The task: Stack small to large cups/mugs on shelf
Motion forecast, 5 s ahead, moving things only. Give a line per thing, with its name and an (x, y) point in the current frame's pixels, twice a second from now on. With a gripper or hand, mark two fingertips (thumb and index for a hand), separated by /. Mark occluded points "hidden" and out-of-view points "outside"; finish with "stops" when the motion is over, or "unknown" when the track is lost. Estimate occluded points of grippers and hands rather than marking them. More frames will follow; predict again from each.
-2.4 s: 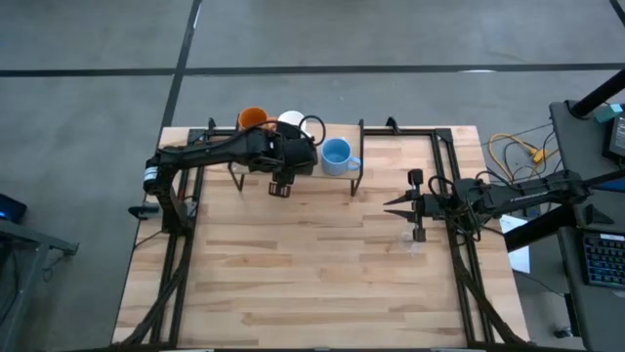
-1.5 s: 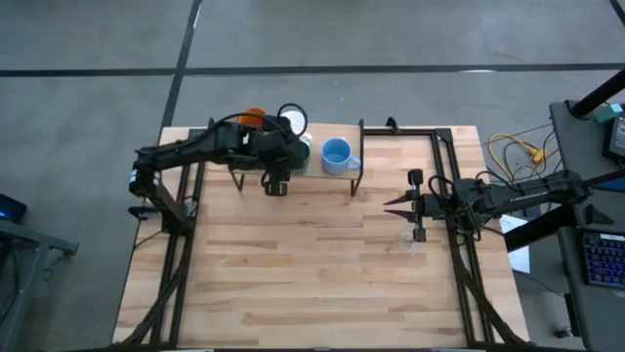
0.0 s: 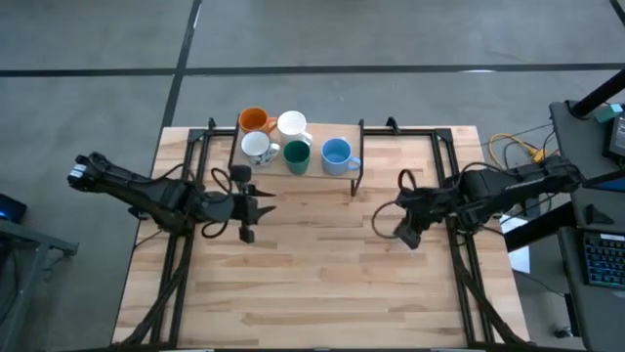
clear plastic cup: (411, 242) hidden hidden (411, 242) (411, 242) (411, 242) hidden hidden (381, 194) (375, 161) (377, 138)
robot's left gripper: (276, 195)/(276, 204) (271, 195)/(272, 204) (270, 201)/(270, 210) (261, 199)/(262, 209) (258, 214)/(258, 224) (253, 209)/(252, 220) (254, 211)/(253, 221) (255, 212)/(254, 222) (256, 212)/(255, 223) (257, 211)/(257, 221) (258, 198)/(260, 209)
robot's right gripper: (393, 233)/(394, 231) (409, 255)/(411, 252) (402, 253)/(410, 247) (399, 247)/(410, 240) (396, 245)/(407, 238) (397, 244)/(404, 240) (400, 243)/(400, 243) (408, 226)/(408, 226) (389, 204)/(389, 204) (386, 170)/(386, 170) (388, 149)/(388, 149)

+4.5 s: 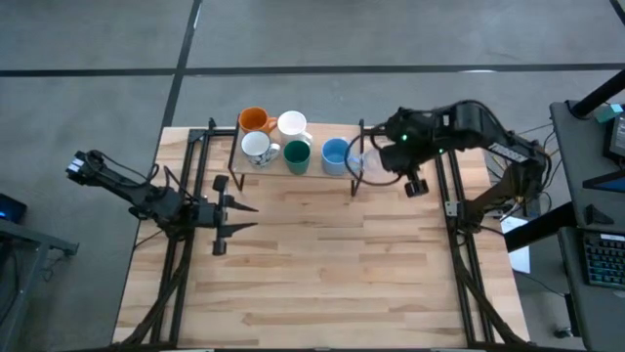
clear plastic cup: (375, 161) (377, 138) (370, 133) (363, 128) (355, 123) (355, 124) (353, 127) (352, 129) stops
robot's left gripper: (257, 211)/(257, 221) (258, 198)/(260, 209) (260, 199)/(261, 210) (258, 193)/(260, 203) (255, 189)/(258, 198) stops
robot's right gripper: (386, 170)/(386, 170) (388, 149)/(388, 149) (375, 135)/(375, 135) (363, 127)/(363, 127) (357, 127)/(357, 127) (356, 127)/(356, 127) (355, 129)/(355, 129) (354, 131)/(354, 131) (353, 134)/(353, 134) stops

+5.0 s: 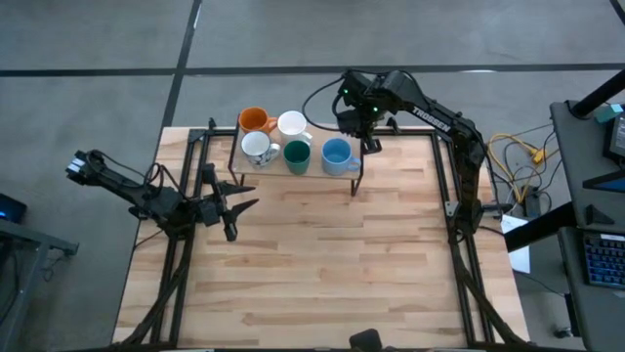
human hand: outside outside outside outside outside (404, 350)/(408, 342) (399, 350)/(403, 342) (392, 350)/(395, 343) outside outside outside
robot's left gripper: (254, 188)/(257, 198) (254, 188)/(257, 198) (254, 188)/(257, 198) (254, 188)/(257, 198) (254, 188)/(257, 198) (254, 188)/(257, 198) (254, 188)/(257, 198) (254, 188)/(257, 198) (255, 189)/(258, 199) (266, 238)/(263, 248) (260, 238)/(257, 247)
robot's right gripper: (351, 137)/(351, 137) (351, 138)/(349, 134) (346, 137)/(345, 133) (342, 134)/(341, 131) (339, 131)/(338, 129) (359, 118)/(359, 118) (355, 124)/(355, 124) (349, 126)/(349, 126) (353, 121)/(353, 121) (366, 166)/(366, 166) (372, 197)/(372, 197)

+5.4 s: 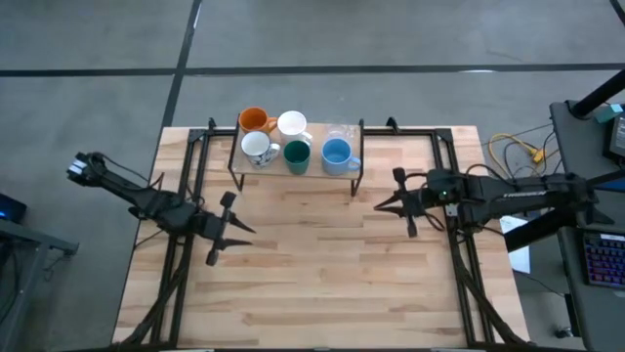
robot's left gripper: (255, 233)/(252, 242) (251, 223)/(250, 232) (244, 215)/(244, 225) stops
robot's right gripper: (373, 208)/(373, 208) (379, 212)/(379, 212) (383, 211)/(383, 211) (386, 208)/(386, 208) (389, 206)/(389, 206) stops

